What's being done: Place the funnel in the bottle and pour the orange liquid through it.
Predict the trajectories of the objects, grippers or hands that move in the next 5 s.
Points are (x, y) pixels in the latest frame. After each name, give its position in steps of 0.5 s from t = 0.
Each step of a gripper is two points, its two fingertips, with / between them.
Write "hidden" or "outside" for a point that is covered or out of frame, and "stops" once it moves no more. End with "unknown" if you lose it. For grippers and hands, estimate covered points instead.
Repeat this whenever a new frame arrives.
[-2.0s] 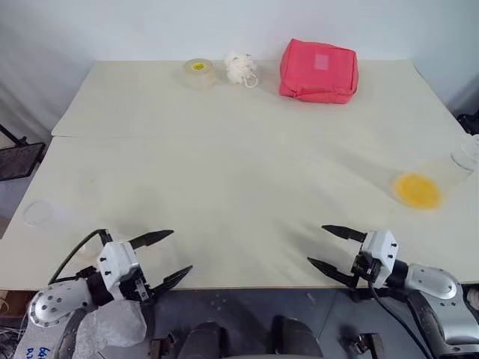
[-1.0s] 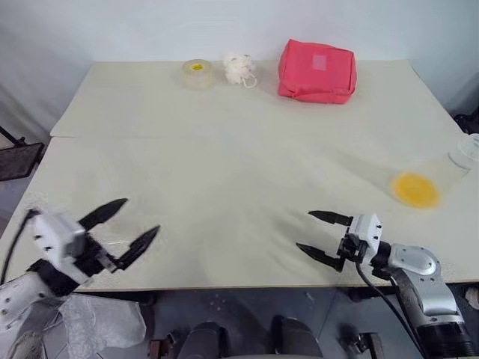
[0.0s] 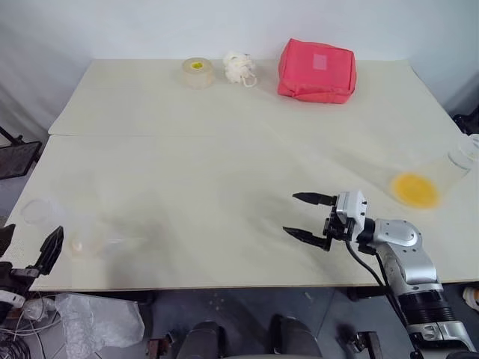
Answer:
translucent conical flask: (66, 230) (61, 230) (50, 185) (201, 141) (267, 172) (267, 181) (265, 180) (262, 179) stops
left gripper: (15, 224)/(61, 226) (22, 212)/(65, 209) (21, 164)/(60, 166) (193, 113)/(216, 131) (272, 142)/(287, 165) (277, 150)/(291, 185) (258, 149)/(271, 181) (234, 149)/(246, 177) (139, 168)/(164, 191) (56, 242)/(95, 251) (79, 242)/(105, 249)
right gripper: (292, 195)/(282, 227) (295, 197)/(284, 228) (298, 197)/(286, 229) (309, 190)/(294, 221) (321, 203)/(302, 233) (324, 202)/(304, 232) (323, 201)/(303, 231) (322, 199)/(302, 229) (306, 199)/(294, 234) (291, 200)/(287, 237) (289, 201)/(285, 238)

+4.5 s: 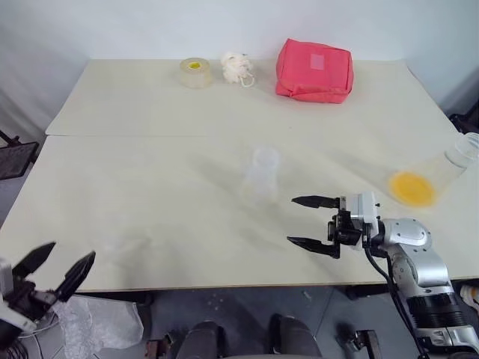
clear plastic funnel: (117, 244) (119, 243) (121, 243) (132, 216) (176, 160) (233, 142) (258, 139) (262, 145) (266, 150) stops
left gripper: (56, 242)/(95, 251) (79, 242)/(105, 249) (101, 243)/(114, 246) (123, 217)/(127, 219) (168, 164)/(171, 168) (221, 146)/(223, 151) (246, 134)/(244, 146) (255, 123)/(246, 152) (250, 99)/(241, 147) (204, 160)/(210, 189) (216, 174)/(222, 200)
right gripper: (291, 200)/(287, 237) (289, 201)/(285, 238) (286, 203)/(283, 239) (288, 197)/(283, 234) (296, 182)/(287, 219) (305, 178)/(288, 212) (311, 177)/(290, 209) (315, 177)/(292, 208) (329, 178)/(303, 208) (415, 191)/(372, 206) (478, 187)/(445, 193)

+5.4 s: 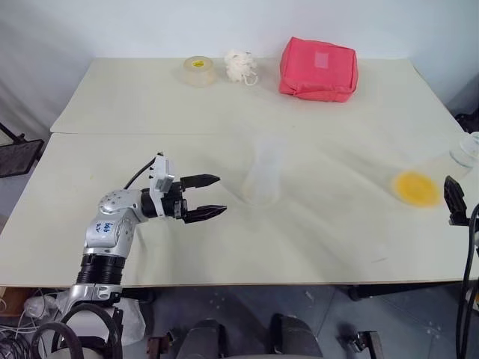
large clear plastic bottle: (436, 175) (436, 175) (436, 174) (435, 161) (392, 126) (322, 92) (323, 94) (326, 87) (320, 82) (316, 80) (314, 79)
left gripper: (221, 179)/(228, 207) (224, 176)/(231, 205) (222, 179)/(230, 208) (220, 176)/(229, 205) (212, 169)/(220, 200) (202, 154)/(211, 185) (204, 154)/(213, 185) stops
right gripper: (478, 174)/(448, 176) (478, 153)/(448, 154) (478, 144)/(440, 143) (473, 134)/(438, 131) (425, 98)/(383, 104) (318, 68)/(294, 100) (286, 91)/(283, 129) (285, 92)/(286, 129) (277, 90)/(281, 125) (272, 92)/(278, 126) (268, 96)/(276, 128)

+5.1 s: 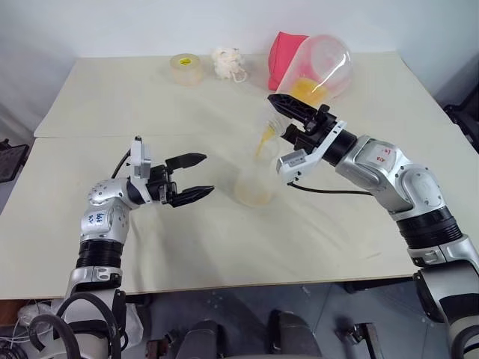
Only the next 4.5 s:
large clear plastic bottle: (314, 79) (313, 78) (309, 79) (310, 71) (314, 77) (319, 84) (338, 90) (349, 113) (361, 136) (368, 150)
left gripper: (207, 156)/(215, 187) (208, 158)/(215, 189) (210, 159)/(217, 191) (211, 159)/(218, 191) (211, 156)/(219, 187) (211, 152)/(220, 182) (211, 148)/(220, 177) (209, 150)/(220, 176) stops
right gripper: (267, 96)/(276, 129) (268, 97)/(277, 129) (266, 102)/(277, 130) (264, 98)/(276, 125) (284, 86)/(284, 114) (309, 71)/(294, 100) (350, 61)/(319, 85) (373, 73)/(339, 89) (396, 86)/(359, 92) (415, 76)/(374, 81)

